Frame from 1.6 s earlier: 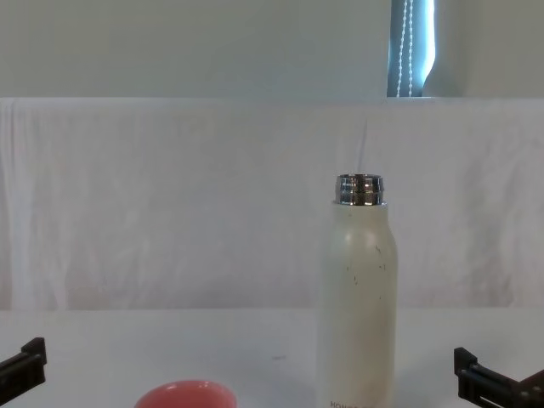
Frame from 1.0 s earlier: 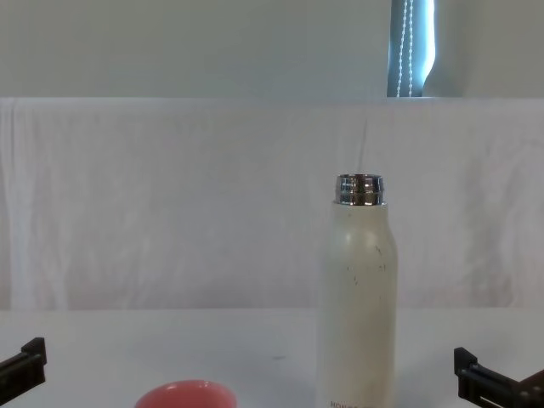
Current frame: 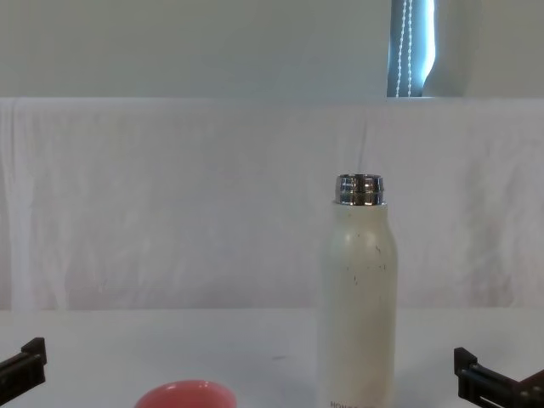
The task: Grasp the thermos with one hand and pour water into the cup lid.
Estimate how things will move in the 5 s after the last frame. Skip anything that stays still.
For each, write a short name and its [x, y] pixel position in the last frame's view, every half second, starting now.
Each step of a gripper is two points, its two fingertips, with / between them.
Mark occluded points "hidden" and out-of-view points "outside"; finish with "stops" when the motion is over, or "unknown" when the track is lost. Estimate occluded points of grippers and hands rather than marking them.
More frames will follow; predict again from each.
white thermos bottle: [357, 314] [357, 314] [357, 314] [357, 314] [357, 314] [357, 314] [355, 314] [355, 314] [355, 314] [359, 305] [368, 288]
robot's right gripper: [457, 343]/outside [448, 341]/[535, 328] [402, 324]/[482, 311] [373, 314]/[450, 303] [346, 297]/[421, 285] [329, 290]/[403, 279] [319, 290]/[391, 280] [315, 292]/[385, 285] [311, 292]/[378, 286] [316, 289]/[382, 284] [327, 260]/[395, 254]

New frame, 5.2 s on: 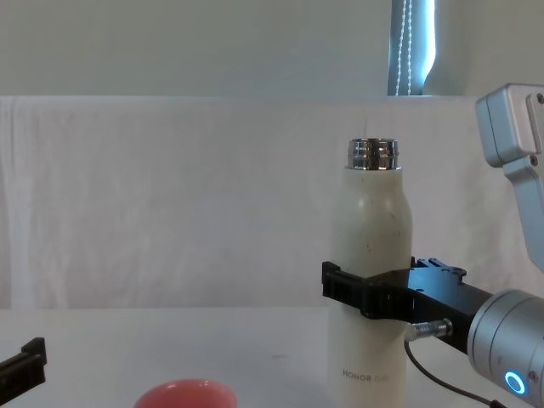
white thermos bottle: [371, 284] [370, 284] [370, 285] [370, 285] [370, 285] [368, 283] [359, 280] [351, 279] [347, 289] [343, 298] [342, 310]
robot's right gripper: [327, 259]/[395, 254] [327, 260]/[395, 255] [327, 260]/[395, 255] [327, 260]/[395, 255] [327, 260]/[395, 255] [328, 260]/[396, 253] [311, 280]/[376, 241] [307, 294]/[361, 232] [301, 313]/[343, 239] [311, 332]/[340, 251] [312, 352]/[334, 266]

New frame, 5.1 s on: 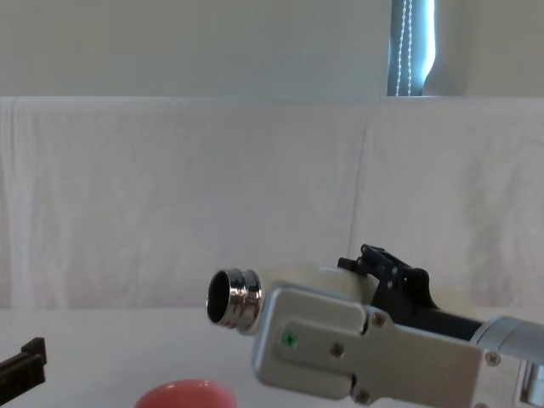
white thermos bottle: [342, 313] [340, 325] [338, 333] [336, 328] [336, 322] [338, 317] [340, 313] [339, 312] [340, 308] [342, 299] [343, 295]
robot's right gripper: [313, 356]/[334, 270] [311, 370]/[326, 282] [313, 380]/[323, 291] [312, 377]/[318, 287] [314, 371]/[318, 281] [316, 366]/[320, 277] [317, 362]/[322, 273] [317, 362]/[322, 273] [317, 360]/[320, 272] [318, 347]/[325, 259] [314, 342]/[330, 256]

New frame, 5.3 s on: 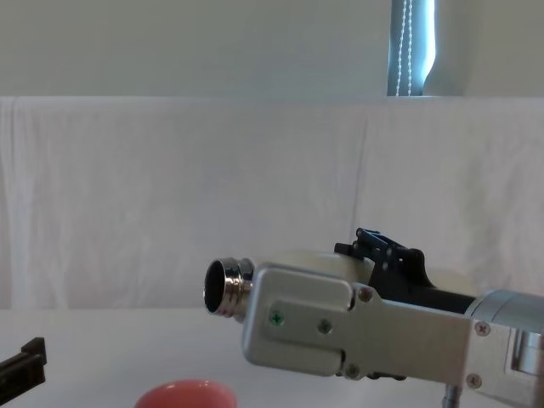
white thermos bottle: [344, 297] [343, 291] [352, 281] [363, 284] [374, 295] [385, 301] [389, 307] [387, 306] [377, 303] [375, 307] [375, 312]
robot's right gripper: [314, 343]/[331, 256] [309, 328]/[336, 244] [310, 299]/[359, 231] [312, 288]/[371, 240] [331, 280]/[394, 256] [345, 283]/[406, 269] [349, 286]/[409, 275] [348, 286]/[409, 276] [337, 285]/[397, 274] [335, 290]/[394, 278] [335, 293]/[395, 282]

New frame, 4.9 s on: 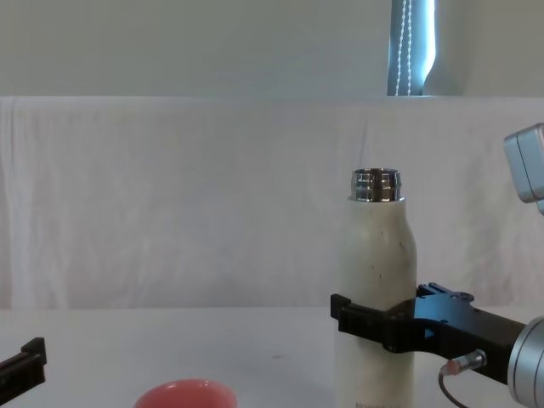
robot's right gripper: [335, 293]/[395, 281] [337, 295]/[396, 284] [337, 296]/[396, 284] [331, 296]/[392, 283] [335, 300]/[396, 288] [360, 291]/[424, 282] [402, 295]/[473, 286] [422, 313]/[500, 299] [427, 327]/[506, 310] [427, 356]/[508, 340] [427, 363]/[508, 348]

